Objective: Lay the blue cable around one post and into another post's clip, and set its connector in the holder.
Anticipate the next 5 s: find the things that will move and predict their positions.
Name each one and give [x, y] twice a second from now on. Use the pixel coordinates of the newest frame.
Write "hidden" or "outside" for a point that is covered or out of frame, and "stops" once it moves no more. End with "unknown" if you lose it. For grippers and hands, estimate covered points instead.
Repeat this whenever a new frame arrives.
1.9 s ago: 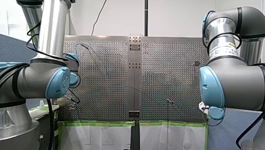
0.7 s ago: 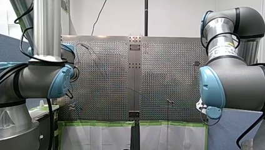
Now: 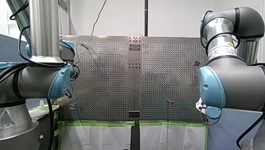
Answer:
blue cable: [109, 82] [108, 83] [108, 83] [108, 83] [107, 84] [106, 85] stops
robot's left gripper: [73, 74] [72, 60] [70, 44] [72, 34] [79, 32] [79, 24] [82, 23] [78, 33] [74, 36] [73, 39] [71, 41]
robot's right gripper: [214, 110] [213, 110] [212, 110] [212, 110] [210, 109] [205, 107] [204, 107] stops

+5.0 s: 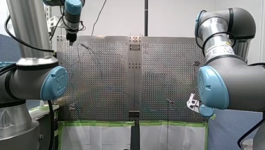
robot's left gripper: [71, 41] [69, 43] [66, 42] [64, 41] [64, 41] [64, 41] [69, 33] [78, 41] [81, 39] [81, 42] [82, 44]

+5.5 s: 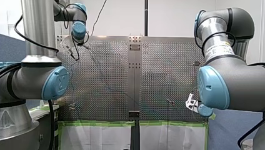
blue cable: [104, 86] [104, 86] [104, 85] [102, 83] [103, 78] [104, 75] [106, 73] [106, 79] [106, 83] stops
robot's left gripper: [79, 43] [77, 45] [75, 46] [71, 39] [73, 34] [74, 30] [74, 30] [75, 38] [75, 45] [76, 49] [77, 52]

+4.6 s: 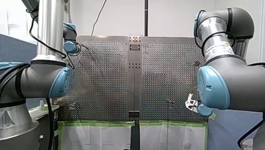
robot's left gripper: [76, 49] [77, 53] [79, 54] [77, 55] [78, 53] [78, 54] [78, 53] [80, 55] [80, 53] [82, 53] [82, 54]

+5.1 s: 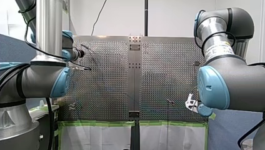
robot's left gripper: [82, 54] [83, 51] [82, 51] [82, 50] [82, 49] [81, 48] [75, 38] [73, 23] [75, 21] [74, 26] [71, 30]

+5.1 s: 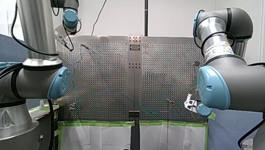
robot's left gripper: [72, 31] [76, 37] [77, 40] [79, 37] [80, 37] [76, 37] [76, 37] [79, 39] [90, 49] [97, 58] [107, 66]
robot's right gripper: [199, 107] [199, 107] [199, 107] [199, 107] [199, 107] [199, 107] [198, 107] [198, 107] [199, 108] [198, 102] [196, 101]

